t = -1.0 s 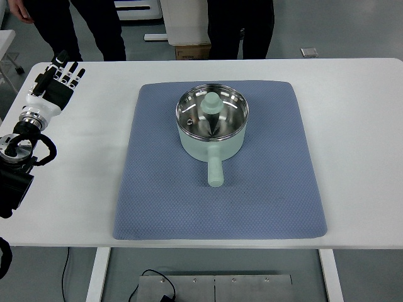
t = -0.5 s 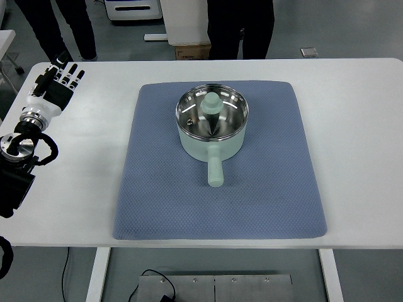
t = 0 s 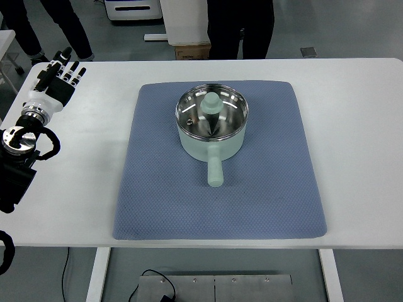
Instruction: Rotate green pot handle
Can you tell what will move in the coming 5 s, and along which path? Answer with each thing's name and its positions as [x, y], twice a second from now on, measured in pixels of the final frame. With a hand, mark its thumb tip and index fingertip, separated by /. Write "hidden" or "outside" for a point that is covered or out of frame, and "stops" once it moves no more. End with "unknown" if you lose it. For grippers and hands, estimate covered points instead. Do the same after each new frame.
green pot with lid: [212, 127] [212, 127] [212, 127] [212, 127] [212, 127] [211, 127] [208, 126] [205, 125] [202, 123] stops
black and white robot hand: [69, 50]/[60, 52] [126, 16]/[115, 8] [238, 66]/[242, 31] [275, 151]/[302, 107] [243, 203]/[281, 165] [214, 210]/[253, 176] [194, 206]/[231, 174] [172, 198]/[209, 167] [151, 179]/[186, 148] [137, 165]/[170, 134] [129, 149]/[160, 116]

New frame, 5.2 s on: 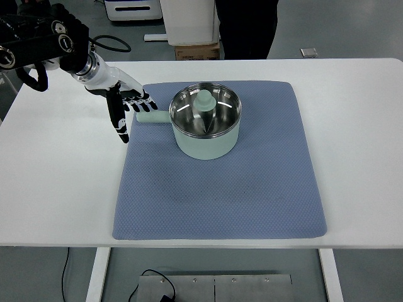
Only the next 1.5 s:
black and white robot hand: [126, 142]/[157, 109] [143, 91]/[160, 52] [143, 35]/[143, 15] [107, 23]/[99, 18]

